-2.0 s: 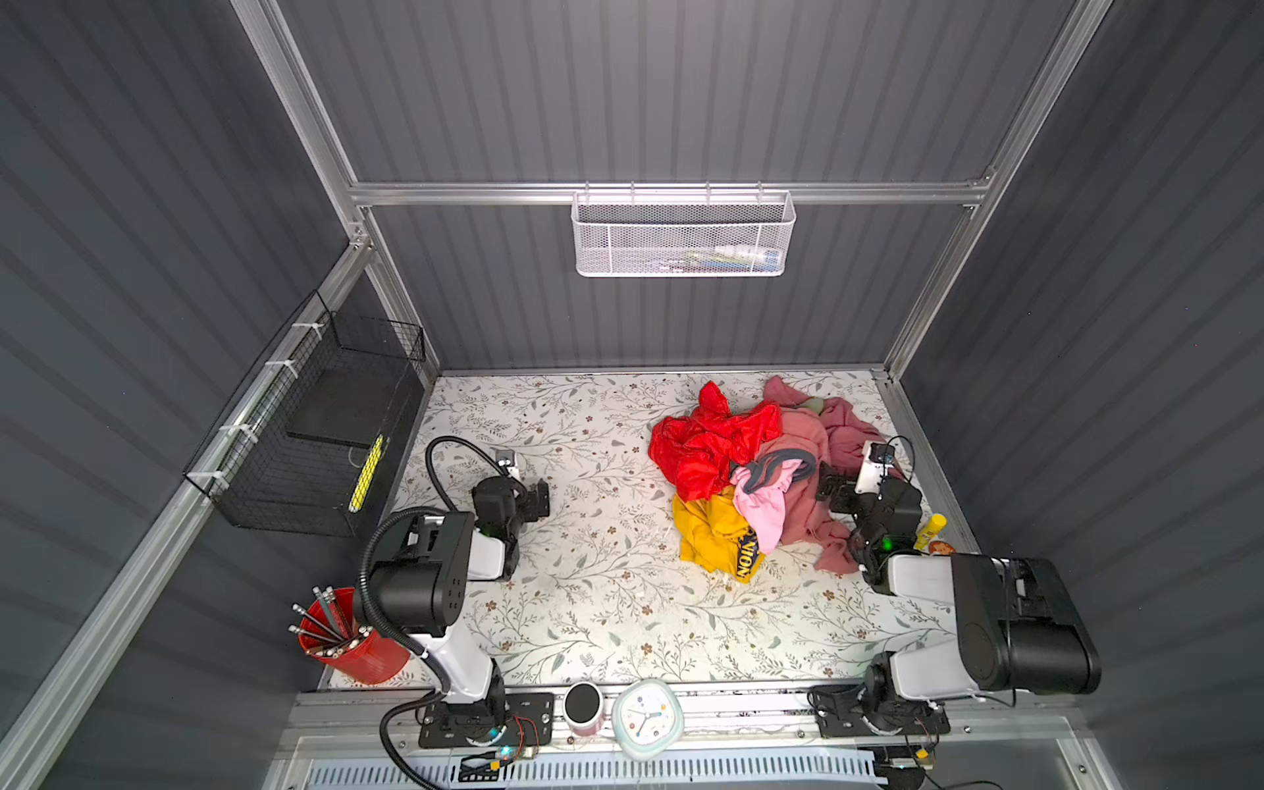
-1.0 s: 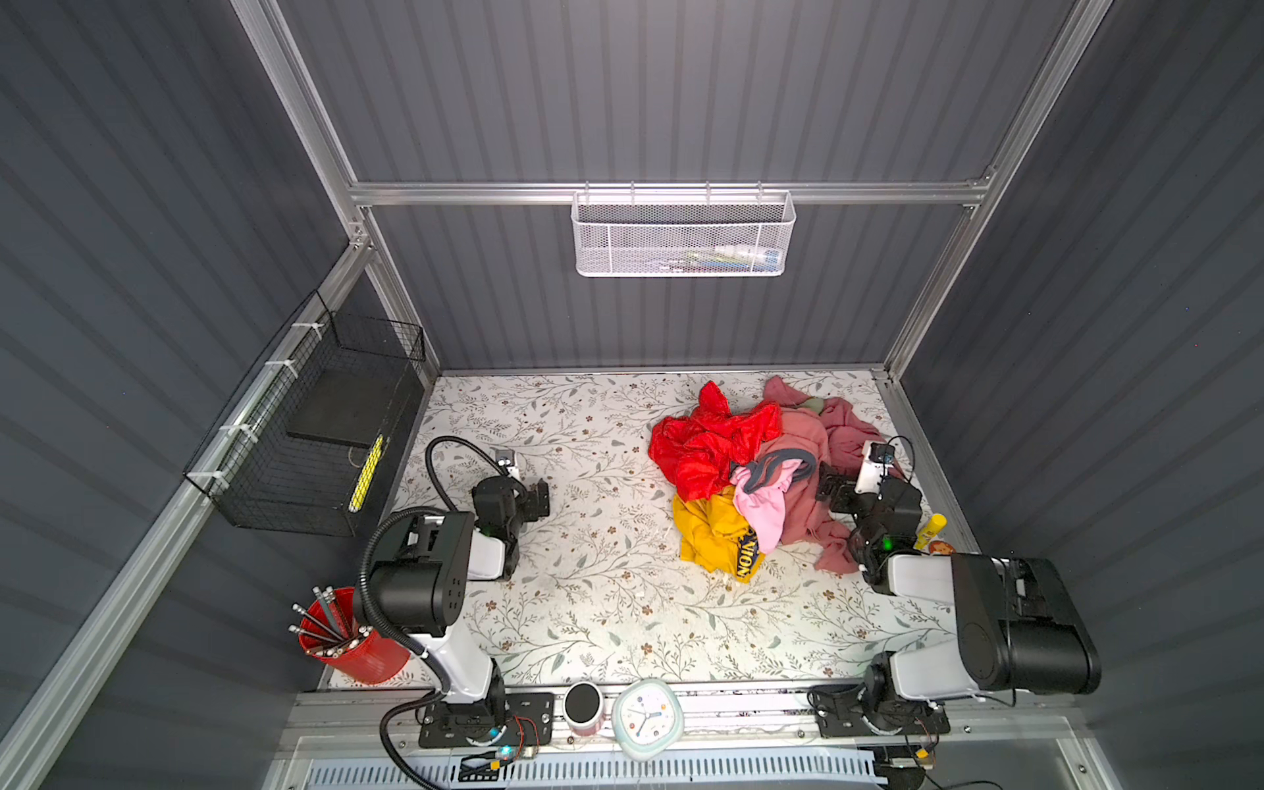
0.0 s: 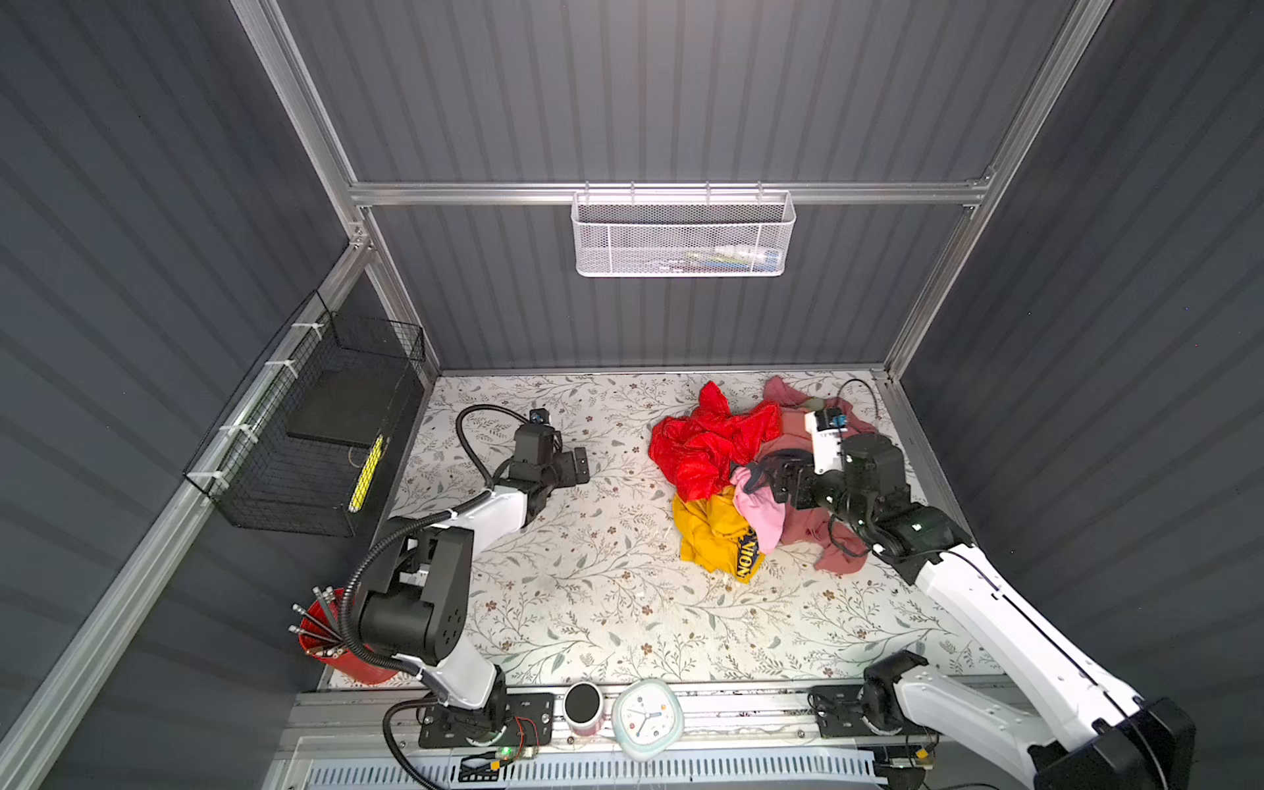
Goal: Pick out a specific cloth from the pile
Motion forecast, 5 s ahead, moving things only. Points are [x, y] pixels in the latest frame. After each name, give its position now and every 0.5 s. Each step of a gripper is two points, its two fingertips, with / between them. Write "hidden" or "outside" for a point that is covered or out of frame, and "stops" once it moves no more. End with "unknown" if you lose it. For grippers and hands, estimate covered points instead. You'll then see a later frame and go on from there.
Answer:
yellow cloth: [719, 533] [719, 533] [719, 533] [719, 533] [721, 533] [720, 529] [726, 516] [764, 508] [789, 496] [781, 509] [784, 508]
robot's left gripper: [539, 462]/[583, 457] [535, 469]/[579, 461] [529, 473]/[574, 464] [527, 474]/[572, 465] [526, 477]/[571, 467] [526, 478]/[571, 469] [526, 479]/[572, 471] [539, 473]/[584, 469] [592, 468]/[637, 477] [678, 487]/[719, 509] [726, 537]/[767, 556]
robot's right gripper: [763, 462]/[801, 457] [704, 537]/[727, 506] [691, 573]/[703, 540] [694, 565]/[704, 536] [707, 549]/[710, 539] [709, 531]/[710, 530] [736, 476]/[738, 475] [803, 425]/[804, 425] [816, 411]/[818, 411] [783, 429]/[785, 429] [788, 426]/[789, 426]

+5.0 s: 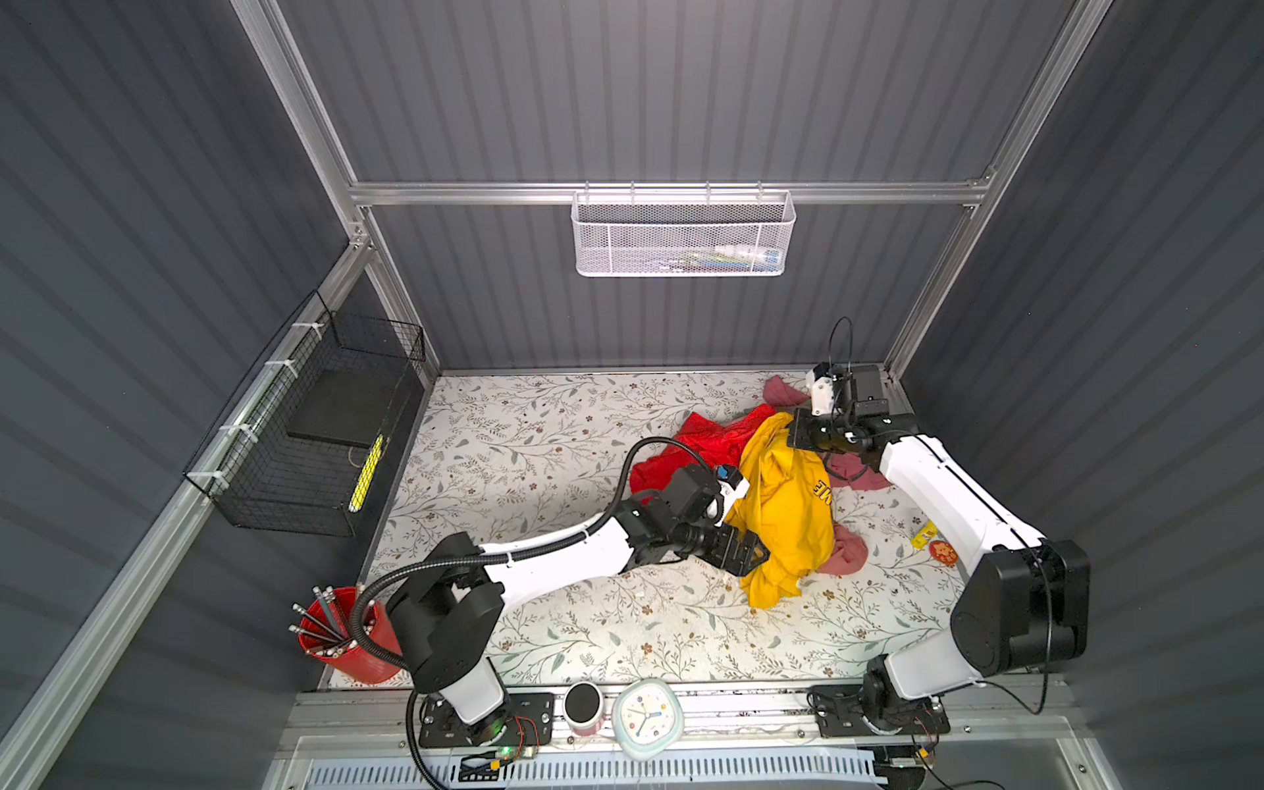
yellow cloth: [784, 508] [786, 506] [776, 503] [754, 498] [679, 443] [591, 423] [559, 426] [549, 409] [549, 453] stops
robot's left gripper: [726, 537]/[767, 556] [753, 538]/[782, 544] [766, 508]/[767, 508] [775, 434]/[776, 434] [689, 358]/[690, 359] [581, 349]/[583, 349] [532, 380]/[534, 380] [525, 348]/[526, 349] [543, 428]/[544, 428] [561, 471]/[562, 471] [541, 485]/[581, 480]
robot's right gripper: [788, 426]/[789, 426] [787, 419]/[788, 419] [797, 429]/[813, 433] [799, 440]/[839, 449] [806, 443]/[847, 451] [804, 443]/[843, 450] [805, 448]/[846, 455] stops

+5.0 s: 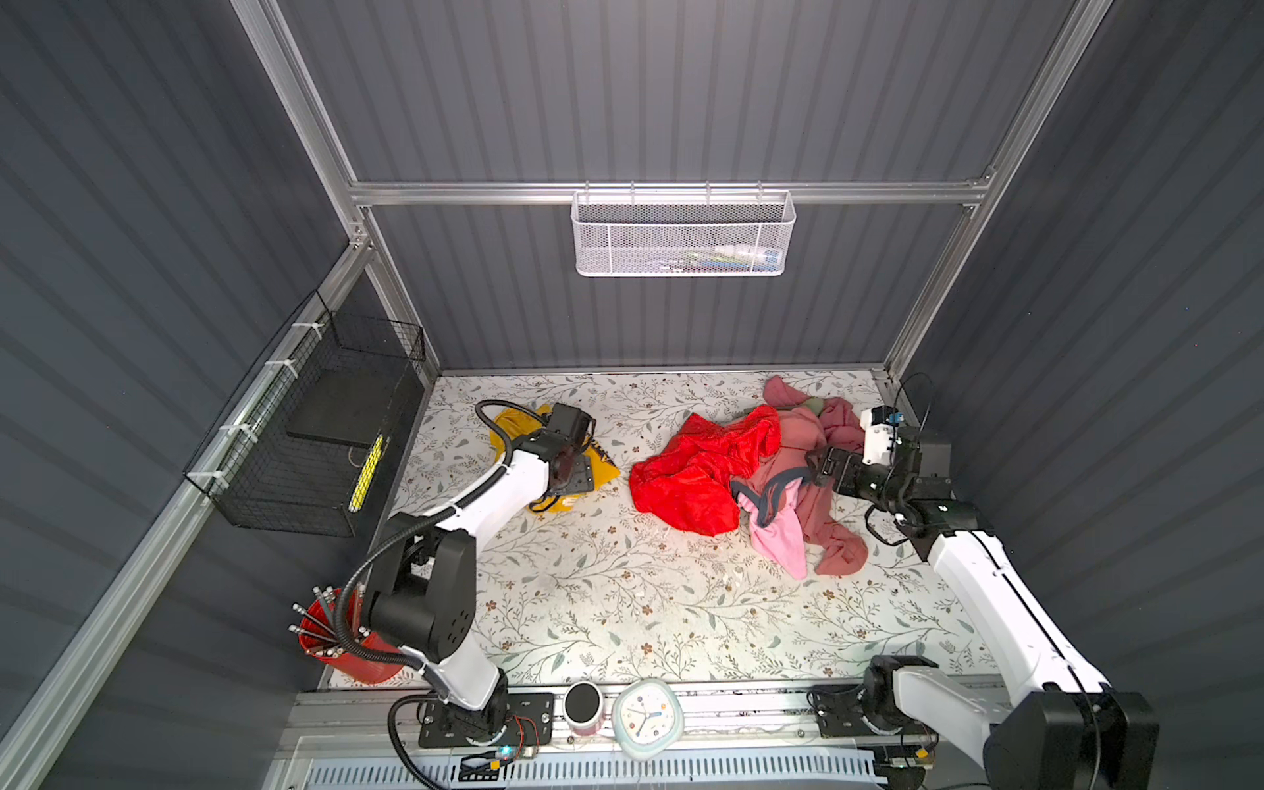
yellow cloth: [551, 460] [551, 460] [551, 460] [547, 458] [535, 444] [525, 440] stops
robot's left gripper: [541, 485]/[581, 480] [540, 446]/[587, 461] [556, 469]/[592, 493] [567, 480]/[573, 483] [555, 441]/[558, 442] [553, 447]/[556, 448] [548, 450]/[575, 453] [538, 426]/[581, 428] [521, 446]/[570, 445] [501, 468]/[552, 463] [491, 482]/[543, 475]
robot's right gripper: [808, 453]/[850, 460] [807, 454]/[850, 461] [806, 464]/[850, 470] [807, 465]/[850, 471] [809, 461]/[853, 466] [809, 457]/[854, 462] [809, 459]/[853, 463] [813, 454]/[860, 454] [823, 451]/[872, 449] [829, 461]/[878, 461] [825, 471]/[873, 473]

